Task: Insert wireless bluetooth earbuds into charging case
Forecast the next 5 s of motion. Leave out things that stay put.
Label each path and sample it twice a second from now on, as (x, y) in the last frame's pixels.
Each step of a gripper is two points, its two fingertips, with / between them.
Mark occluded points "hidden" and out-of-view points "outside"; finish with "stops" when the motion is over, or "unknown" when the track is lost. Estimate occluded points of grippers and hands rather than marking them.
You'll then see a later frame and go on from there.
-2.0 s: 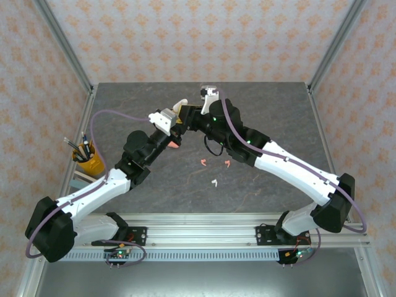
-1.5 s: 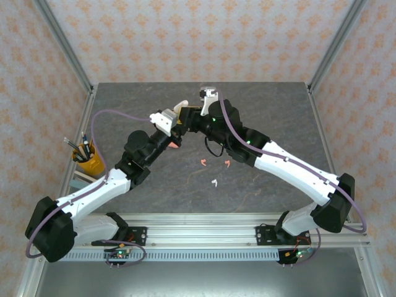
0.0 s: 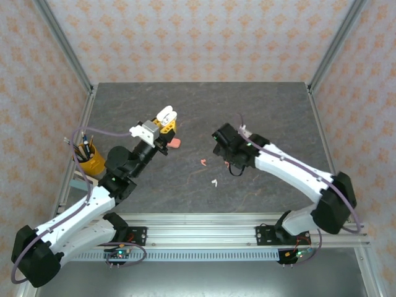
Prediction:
white charging case: (167, 116) (163, 121) (162, 123) stops
left gripper: (159, 118)/(173, 123) (155, 123)/(170, 126) stops
right gripper: (215, 152)/(222, 155) (209, 167)/(222, 171) (204, 176)/(222, 176) (208, 183)/(225, 178) (209, 183)/(223, 179) (209, 183)/(222, 179) (210, 183)/(221, 180) (211, 183)/(220, 180) stops

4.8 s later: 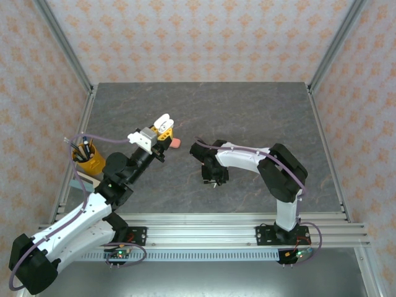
white charging case: (164, 124) (164, 124) (166, 123) (169, 122) (172, 120) (174, 118) (176, 116) stops
white earbud: (214, 183) (215, 184) hidden hidden hidden hidden (181, 116) (178, 117) (178, 119) stops
left gripper: (155, 126)/(171, 129) (155, 126)/(171, 129) (158, 124)/(173, 129) (161, 122)/(176, 127) (165, 120)/(179, 126) (168, 118)/(181, 124) (170, 116)/(184, 122) stops
right gripper: (212, 183)/(218, 182) (214, 183)/(218, 182) (212, 166)/(215, 165) (208, 139)/(210, 136) (204, 112)/(205, 108) (195, 110)/(195, 106) (185, 115)/(184, 111) (181, 118)/(179, 114) (181, 119)/(179, 116) stops

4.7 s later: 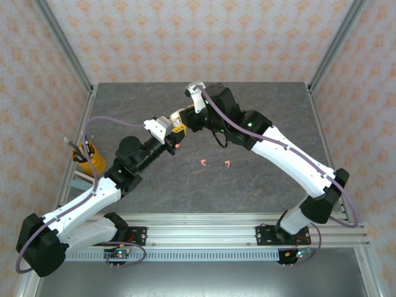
white charging case: (178, 118) (178, 118) (178, 117) (177, 116) (177, 115) (179, 117) (183, 119) (186, 122) (187, 123) (185, 119) (196, 113)
white earbud: (179, 121) (178, 122) (177, 122) (176, 121) (175, 119) (177, 120) (180, 123) (184, 125) (185, 126) hidden hidden
left gripper: (173, 118)/(186, 125) (173, 118)/(186, 125) (172, 117)/(185, 124) (171, 116)/(184, 123) (170, 115)/(183, 122) (172, 116)/(185, 123) (176, 119)/(189, 125) (180, 120)/(192, 127) (182, 120)/(191, 128) (182, 116)/(190, 123) (196, 111)/(199, 119)
right gripper: (182, 121)/(181, 118) (181, 122)/(180, 118) (180, 123)/(179, 119) (179, 122)/(178, 118) (178, 120)/(177, 115) (179, 115)/(178, 110) (182, 108)/(181, 104) (185, 108)/(185, 104) (193, 114)/(193, 109) (209, 120)/(209, 115) (222, 131)/(224, 127)

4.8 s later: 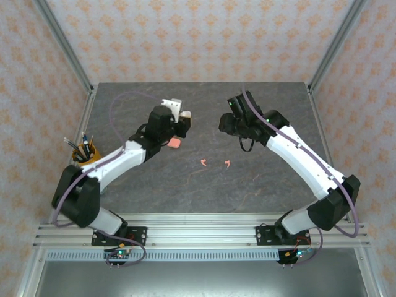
white charging case: (185, 116) (202, 112) hidden hidden hidden (207, 123) hidden hidden hidden (207, 123) (207, 123)
left gripper: (184, 113)/(190, 119) (205, 112)/(206, 121) (208, 116)/(208, 125) (208, 116)/(208, 127) (203, 114)/(203, 125) (190, 109)/(190, 120) (170, 110)/(173, 121) (147, 115)/(152, 126) (137, 119)/(143, 130) stops
right gripper: (221, 128)/(223, 123) (223, 133)/(226, 129) (225, 134)/(228, 131) (225, 134)/(228, 131) (221, 132)/(225, 129) (211, 125)/(219, 127) (196, 126)/(209, 130) (178, 132)/(197, 138) (169, 138)/(190, 143) (165, 142)/(186, 146) (169, 146)/(187, 150)

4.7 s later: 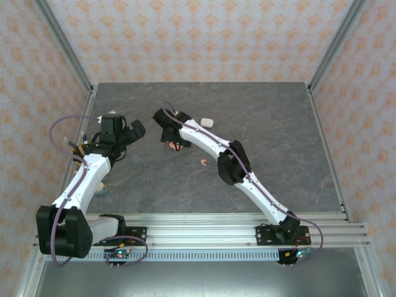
pink charging case: (176, 145) (179, 151) (183, 160) (196, 202) (197, 208) (197, 210) (197, 210) (196, 210) (188, 199) (184, 177) (185, 170)
right gripper: (166, 142)/(185, 147) (171, 149)/(188, 152) (175, 158)/(191, 160) (179, 170)/(199, 171) (183, 180)/(207, 180) (185, 192)/(210, 192) (185, 204)/(209, 205) (183, 210)/(204, 211) (181, 198)/(196, 198) (176, 177)/(191, 175) (176, 168)/(194, 166)

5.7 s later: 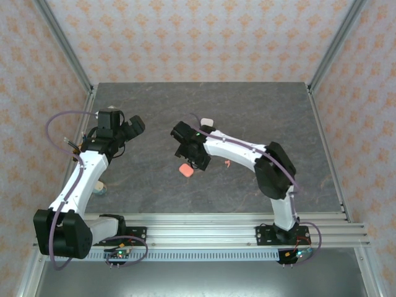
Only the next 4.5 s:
right gripper: (179, 157)/(200, 169) (174, 159)/(198, 164) (179, 168)/(199, 163) (181, 176)/(199, 165) (182, 177)/(199, 166) (183, 178)/(198, 167) (184, 176)/(196, 166) (184, 176)/(194, 165) (186, 175)/(195, 164) (189, 166)/(198, 156)

